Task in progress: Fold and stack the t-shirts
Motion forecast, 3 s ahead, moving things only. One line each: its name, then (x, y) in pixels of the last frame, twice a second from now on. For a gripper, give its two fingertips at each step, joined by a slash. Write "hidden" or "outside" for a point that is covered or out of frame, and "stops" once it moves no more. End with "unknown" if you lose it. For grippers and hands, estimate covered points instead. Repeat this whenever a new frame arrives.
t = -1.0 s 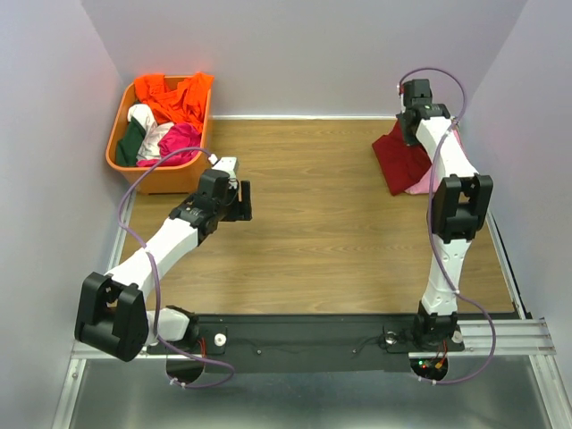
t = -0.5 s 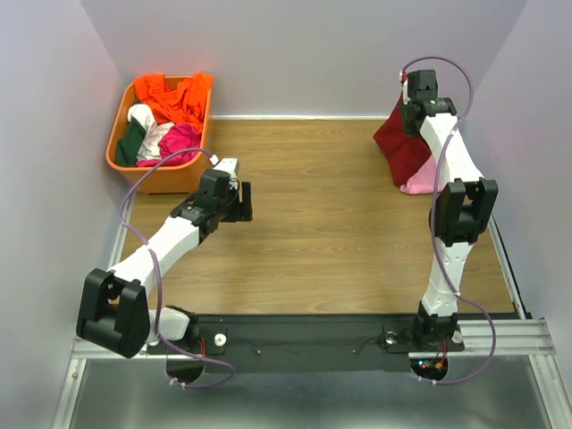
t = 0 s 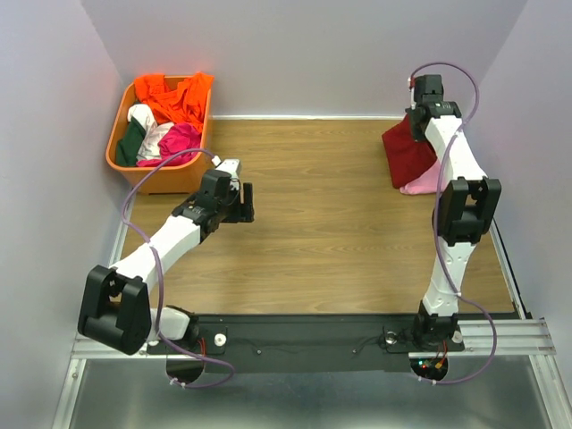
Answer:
dark red t-shirt: (411, 152) (417, 155) (423, 157) (428, 156) stops
robot's left gripper: (230, 211)/(253, 212) (233, 216)/(255, 217) (235, 218)/(257, 219) (235, 217)/(257, 219) (234, 214)/(256, 215) (172, 181)/(205, 175) (115, 236)/(140, 223)
robot's right gripper: (429, 137)/(429, 137) (434, 149)/(434, 149) (439, 152)/(460, 146) (449, 145)/(458, 146) (453, 163)/(470, 172) (482, 139)/(512, 161) (473, 208)/(506, 219)

